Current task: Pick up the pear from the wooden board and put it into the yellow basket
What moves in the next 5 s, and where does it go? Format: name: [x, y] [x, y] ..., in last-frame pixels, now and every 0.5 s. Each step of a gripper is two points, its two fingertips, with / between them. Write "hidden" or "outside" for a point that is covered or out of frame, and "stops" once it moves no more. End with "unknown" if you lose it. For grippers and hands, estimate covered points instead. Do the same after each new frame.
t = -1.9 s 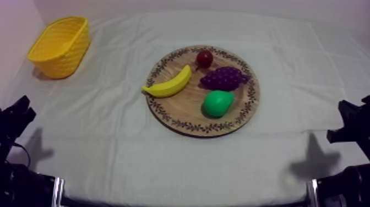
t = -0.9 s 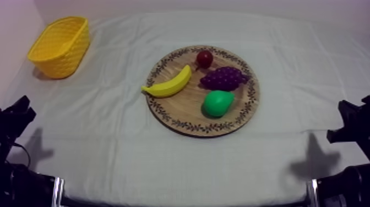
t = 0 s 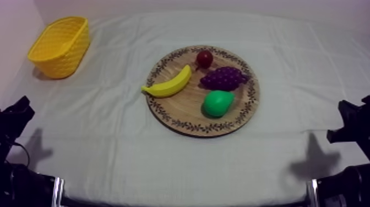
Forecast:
robot's left gripper: [23, 99]/[23, 99] [8, 71]/[8, 71] outside outside outside [192, 12]/[193, 12] [194, 32]/[213, 63] [198, 53]/[220, 93] [204, 80]/[224, 116] [206, 92]/[223, 124] [210, 98]/[225, 125]

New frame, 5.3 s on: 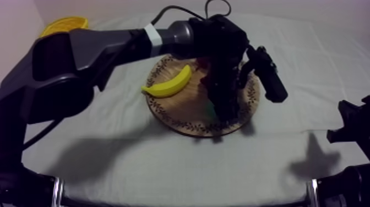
green toy pear: [220, 105] [195, 77] [150, 5] hidden hidden [43, 14] [56, 35] [60, 54] [60, 58] stops
robot's left gripper: [212, 100]/[224, 120] [184, 69]/[202, 87] outside outside outside [39, 10]/[55, 13] [41, 20]/[64, 23] [30, 7]/[57, 9] outside outside/[1, 31] [22, 87]/[22, 87]

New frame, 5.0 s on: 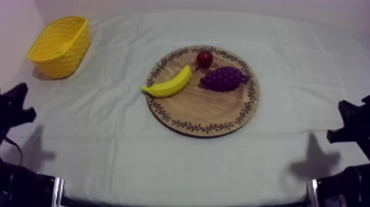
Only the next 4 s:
robot's left gripper: [22, 87]/[22, 87] [29, 98]/[29, 98] stops

